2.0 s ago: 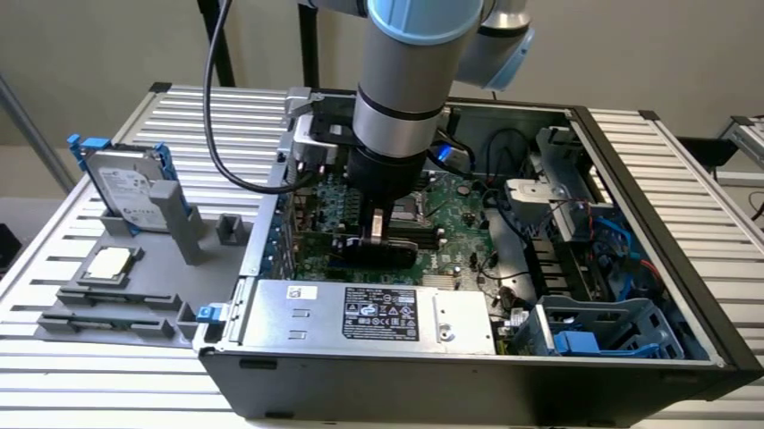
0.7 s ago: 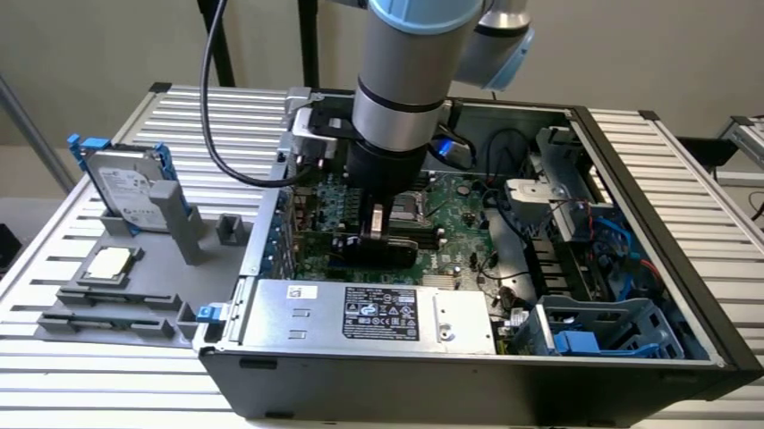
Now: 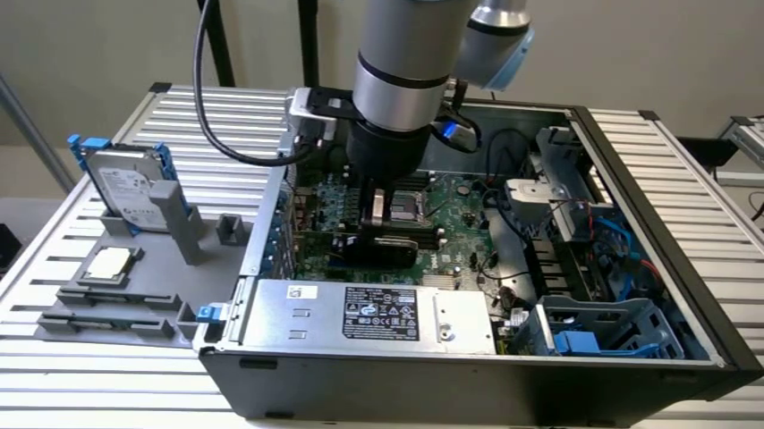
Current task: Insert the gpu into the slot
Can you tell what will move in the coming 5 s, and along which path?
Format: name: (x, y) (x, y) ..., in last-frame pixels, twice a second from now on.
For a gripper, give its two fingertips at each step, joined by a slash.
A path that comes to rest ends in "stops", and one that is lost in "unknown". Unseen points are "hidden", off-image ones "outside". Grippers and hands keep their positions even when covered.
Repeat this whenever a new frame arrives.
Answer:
gripper: (366, 221)/(366, 236) (364, 218)/(363, 232) (355, 223)/(355, 224) (341, 223)/(341, 223) (330, 222)/(330, 222) (322, 221)/(321, 222) (316, 220)/(316, 221) (312, 219)/(311, 219) (306, 218)/(306, 218) stops

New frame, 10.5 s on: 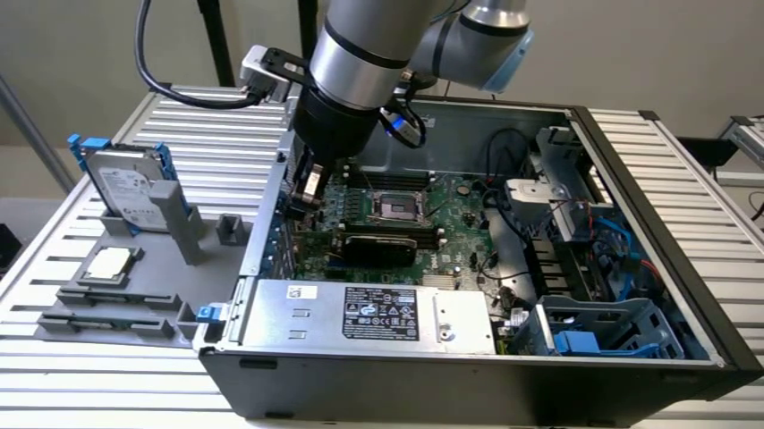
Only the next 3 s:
gripper: (296, 213)/(296, 213) (297, 211)/(297, 211) (306, 212)/(306, 212) (319, 215)/(319, 215) (335, 216)/(335, 217) (354, 217)/(354, 218) (356, 217)/(356, 218)

